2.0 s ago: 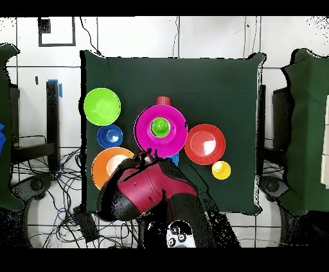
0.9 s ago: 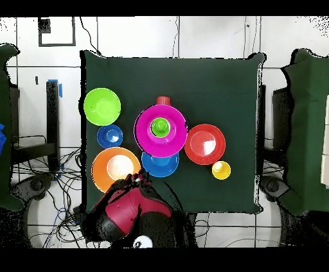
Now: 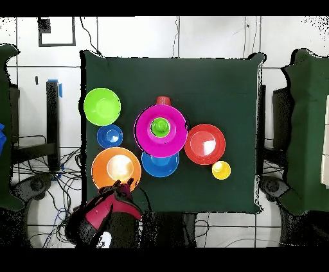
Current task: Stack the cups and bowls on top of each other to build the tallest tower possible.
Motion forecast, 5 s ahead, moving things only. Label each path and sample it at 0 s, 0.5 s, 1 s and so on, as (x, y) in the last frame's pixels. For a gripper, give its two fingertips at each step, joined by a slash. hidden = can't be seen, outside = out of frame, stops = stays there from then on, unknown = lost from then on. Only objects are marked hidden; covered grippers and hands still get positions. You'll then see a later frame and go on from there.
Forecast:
gripper: (120, 182)/(130, 181) (119, 178)/(129, 176) (113, 180)/(122, 179) (113, 174)/(123, 173) (115, 161)/(125, 161) (110, 157)/(120, 156) (103, 156)/(112, 155) (108, 155)/(117, 154) (116, 157)/(125, 156) (111, 160)/(119, 159) (108, 159)/(117, 157)

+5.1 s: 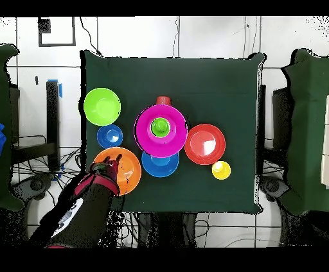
gripper: (108, 157)/(117, 156) (107, 154)/(116, 152) (110, 155)/(119, 153) (111, 155)/(119, 154) (108, 156)/(117, 155) (108, 155)/(116, 154) (109, 154)/(117, 153) (111, 148)/(120, 148) (109, 146)/(119, 146) (105, 147)/(116, 148) (104, 148)/(115, 149)

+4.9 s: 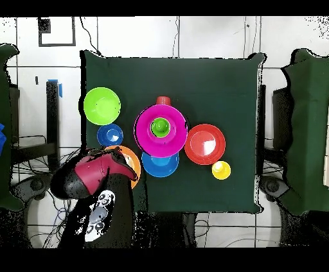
gripper: (104, 147)/(115, 148) (110, 147)/(121, 149) (131, 153)/(143, 156) (157, 158)/(169, 159) (174, 163)/(185, 163) (178, 174)/(189, 173) (166, 179)/(176, 176) (159, 180)/(169, 176) (161, 185)/(172, 182) (160, 186)/(171, 184) (148, 187)/(159, 185)

